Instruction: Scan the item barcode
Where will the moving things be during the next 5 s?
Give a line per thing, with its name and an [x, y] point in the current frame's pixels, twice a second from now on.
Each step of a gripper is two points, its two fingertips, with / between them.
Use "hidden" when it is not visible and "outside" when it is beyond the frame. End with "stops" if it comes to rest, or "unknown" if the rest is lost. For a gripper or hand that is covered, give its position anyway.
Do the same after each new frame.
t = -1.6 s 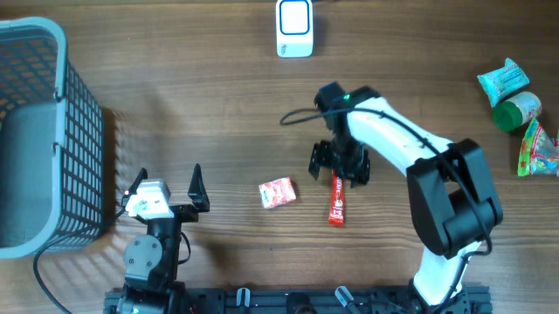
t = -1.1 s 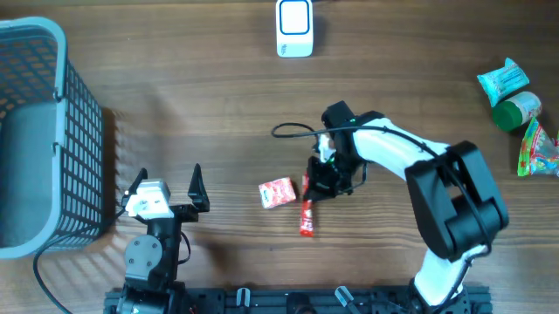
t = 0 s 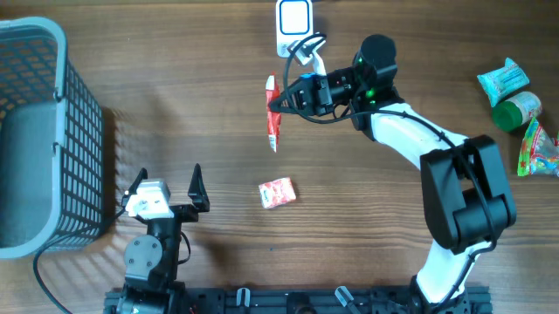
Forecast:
red stick sachet: [273, 113] [306, 75] [333, 44] hidden hidden [426, 53] [461, 95] [475, 122] [469, 121] stops
robot's right gripper: [271, 107]/[271, 107] [286, 114]/[286, 115] [337, 27]/[338, 27] outside outside [344, 19]/[344, 19] [504, 104]/[505, 104] [462, 82]/[503, 101] [278, 161]/[314, 153] [275, 189]/[298, 177] [276, 195]/[279, 193]

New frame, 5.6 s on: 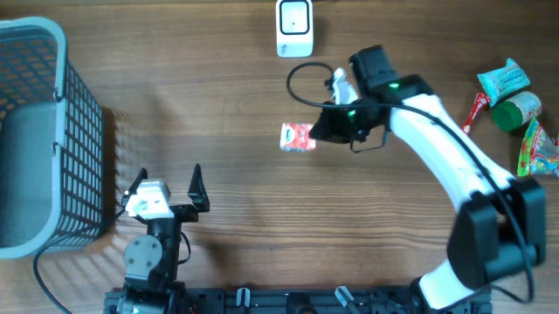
small pink packet: [298, 137] [299, 126] [306, 97] [314, 1] [288, 0] hidden hidden [542, 116] hidden [534, 121] [534, 121]
robot's right gripper: [311, 135]/[312, 135] [314, 127]/[315, 127] [326, 82]/[327, 82] [328, 1]/[328, 1] [301, 12]/[301, 12] outside outside [511, 129]/[520, 137] [497, 72]/[541, 97] [431, 163]/[483, 142] [400, 194]/[456, 158]

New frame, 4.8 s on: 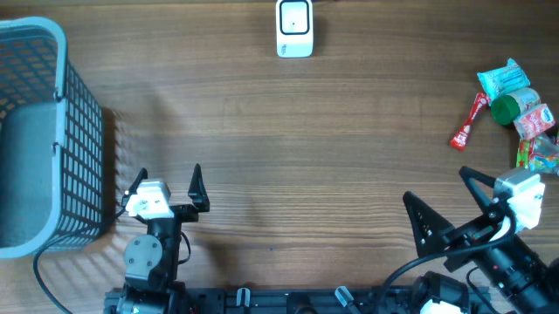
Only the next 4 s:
robot's left gripper: [147, 169]/[194, 166] [147, 169]/[194, 166] [147, 169]/[194, 166] [147, 169]/[194, 166] [147, 169]/[194, 166] [139, 170]/[186, 164] stops
robot's right gripper: [409, 191]/[461, 167] [373, 201]/[423, 161] [395, 163]/[443, 157] stops

